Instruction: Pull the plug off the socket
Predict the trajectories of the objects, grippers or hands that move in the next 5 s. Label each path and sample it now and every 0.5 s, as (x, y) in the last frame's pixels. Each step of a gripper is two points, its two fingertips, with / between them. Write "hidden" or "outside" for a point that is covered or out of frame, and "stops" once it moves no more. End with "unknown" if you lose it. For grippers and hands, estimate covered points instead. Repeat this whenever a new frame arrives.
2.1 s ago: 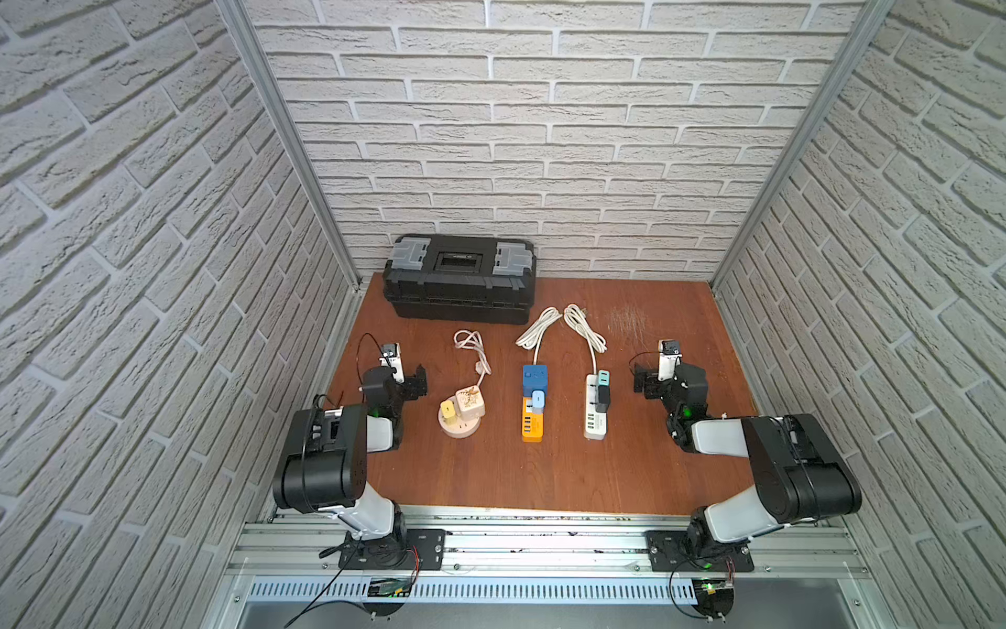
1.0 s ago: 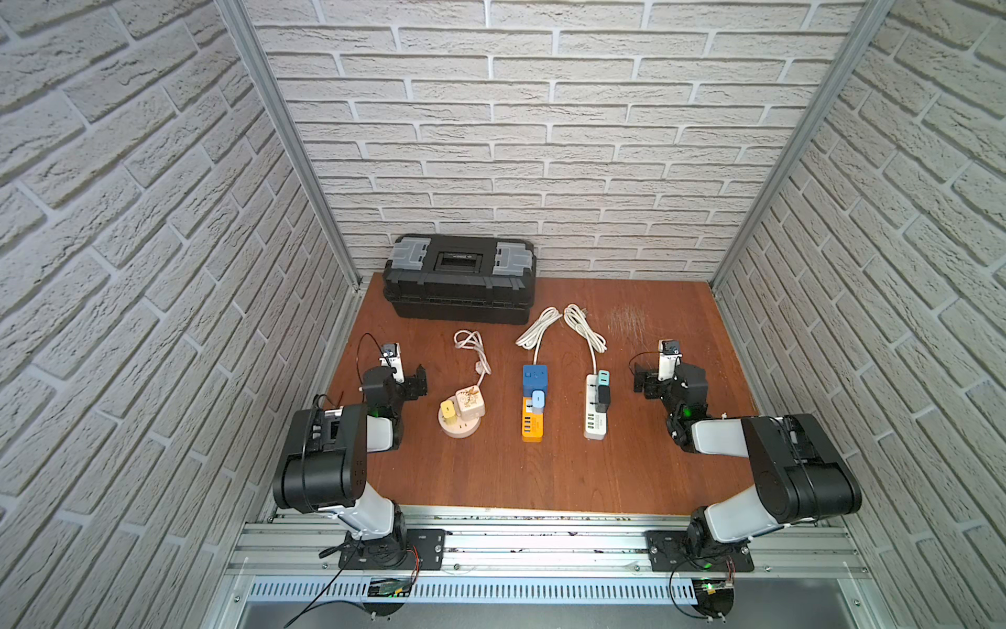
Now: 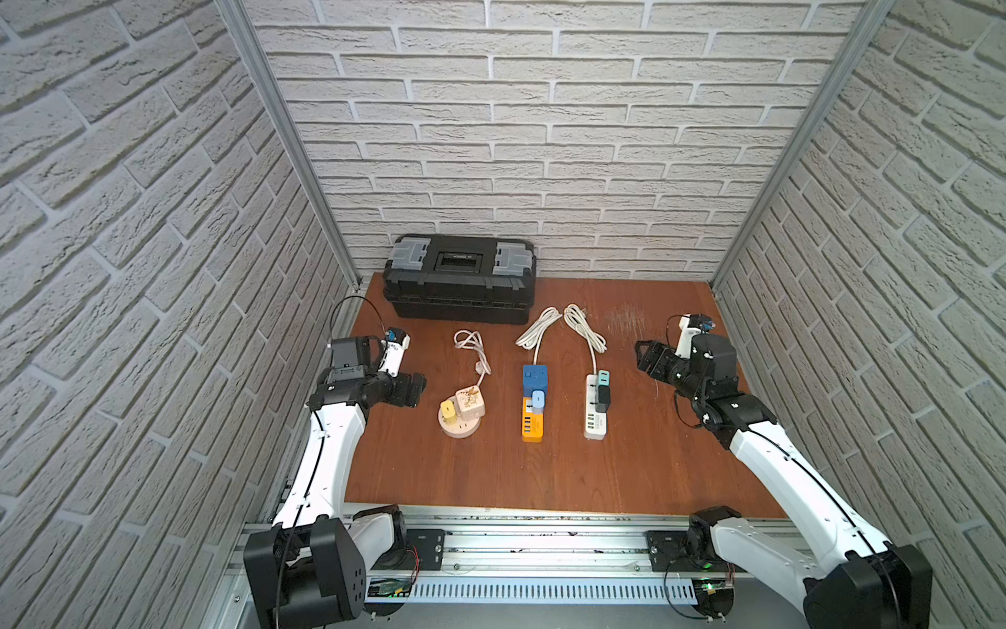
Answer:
pink cube plug adapter: (468, 403) (468, 403) (468, 403) (468, 403) (468, 408) (468, 421) (468, 421) (468, 421) (466, 421) (454, 418) (451, 417)
robot's left gripper: (390, 375)/(424, 381) (405, 399)/(429, 404) (412, 406)/(424, 409) (416, 419)/(428, 423) (418, 423)/(430, 428) (412, 422)/(426, 425) (408, 415)/(428, 419) (402, 415)/(429, 418) (400, 416)/(426, 417) (406, 411)/(420, 411) (421, 404)/(421, 403)
robot's right gripper: (637, 343)/(662, 353) (532, 400)/(552, 394) (469, 404)/(477, 400) (476, 379)/(483, 377) (473, 386)/(480, 384) (461, 395)/(481, 384) (472, 419)/(479, 392) (474, 431)/(471, 401) (472, 433)/(470, 405) (459, 428)/(461, 406) (456, 427)/(460, 405)

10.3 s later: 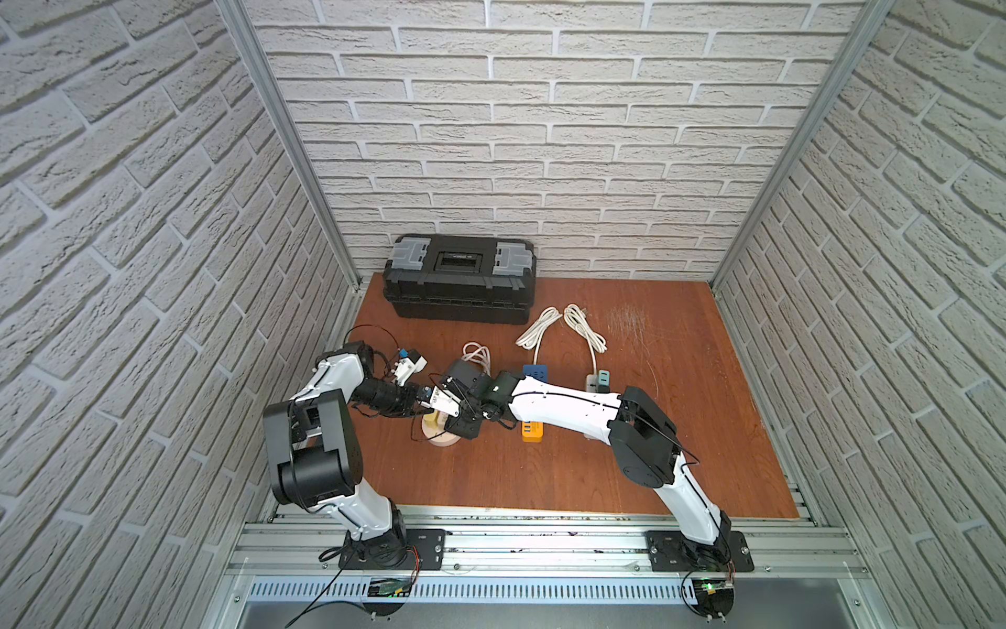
pink cube plug adapter: (445, 418) (445, 416) (445, 417) (446, 412) (445, 415) (446, 411) (446, 413) (446, 411) (445, 409) (442, 400) (482, 362)
robot's right gripper: (449, 429)/(456, 407) (448, 427)/(456, 406) (448, 428)/(455, 406) (448, 426)/(457, 405) (448, 428)/(455, 406) (448, 425)/(456, 404) (448, 427)/(455, 405) (449, 425)/(456, 404) (448, 428)/(454, 405) (434, 409)/(441, 386) (466, 381)/(478, 361)

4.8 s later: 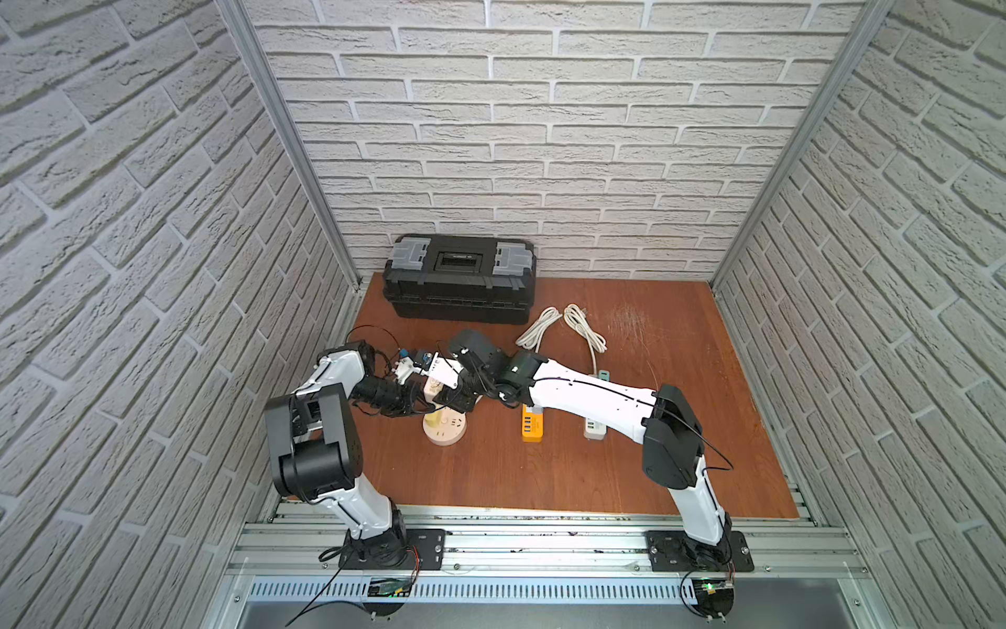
pink cube plug adapter: (437, 390) (550, 321) (608, 340) (640, 348) (637, 341) hidden (623, 327) hidden hidden hidden (623, 327)
robot's left gripper: (434, 414)/(434, 413) (434, 413)/(434, 413) (434, 413)/(434, 413) (434, 413)/(434, 413) (434, 413)/(434, 413) (434, 413)/(434, 413) (436, 412)/(440, 412) (423, 405)/(437, 408) (398, 399)/(419, 401) (410, 400)/(426, 410) (427, 405)/(432, 429)
robot's right gripper: (436, 396)/(445, 374) (546, 332)/(566, 320) (632, 343)/(654, 341) (629, 345)/(649, 343) (626, 336)/(648, 334) (623, 343)/(647, 341) (622, 337)/(648, 336) (563, 342)/(582, 336) (484, 404)/(484, 404) (460, 426)/(460, 426) (458, 427)/(458, 427)

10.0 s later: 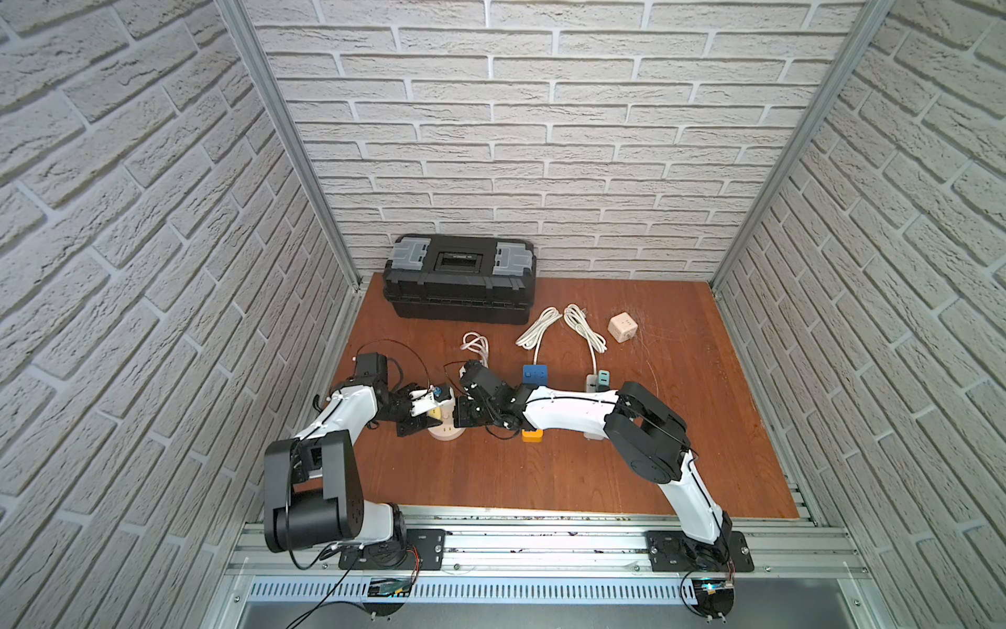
small yellow plug: (435, 410) (434, 406) (433, 404) (431, 403) (432, 404) (431, 400) (427, 392) (427, 388) (431, 388) (441, 391) (440, 388)
robot's left gripper: (437, 406)/(440, 423) (435, 403)/(438, 418) (435, 405)/(438, 420) (434, 404)/(438, 420) (434, 402)/(438, 417) (434, 399)/(439, 415) (430, 390)/(436, 403) (424, 382)/(432, 390) (434, 382)/(442, 390) (447, 390)/(453, 398) (447, 387)/(453, 397)
robot's right gripper: (457, 415)/(457, 415) (457, 414)/(457, 414) (457, 413)/(457, 413) (457, 413)/(457, 413) (458, 410)/(458, 410) (458, 410)/(458, 410) (457, 410)/(457, 410) (449, 411)/(462, 405) (457, 405)/(469, 392) (445, 417)/(457, 401) (442, 414)/(456, 398)

